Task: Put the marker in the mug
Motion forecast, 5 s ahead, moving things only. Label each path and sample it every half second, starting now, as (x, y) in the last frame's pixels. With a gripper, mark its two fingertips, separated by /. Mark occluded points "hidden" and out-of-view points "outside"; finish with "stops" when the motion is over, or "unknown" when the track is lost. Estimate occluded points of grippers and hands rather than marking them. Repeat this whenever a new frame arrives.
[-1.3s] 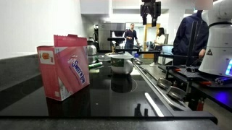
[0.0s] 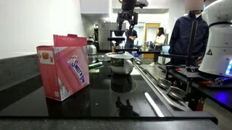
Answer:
gripper: (120, 31)/(130, 33) (105, 40)/(116, 41) (97, 50)/(108, 51) (91, 57)/(101, 58) (90, 61)/(98, 62) (90, 63)/(97, 63) (92, 65)/(94, 65) (92, 64)/(93, 64) (87, 59)/(87, 59) (90, 60)/(95, 60) (90, 63)/(99, 63)

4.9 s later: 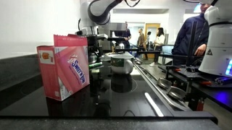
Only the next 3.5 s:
green marker: (95, 65) (94, 65) (93, 65) (94, 60) (96, 53) (102, 44) (116, 39) (123, 44)
gripper: (90, 63)/(99, 63) (90, 66)/(97, 67) (91, 66)/(93, 66) (86, 61)/(88, 62) (87, 54)/(90, 54) (99, 44)/(103, 45) (117, 38)/(120, 38) (122, 43)/(125, 43)

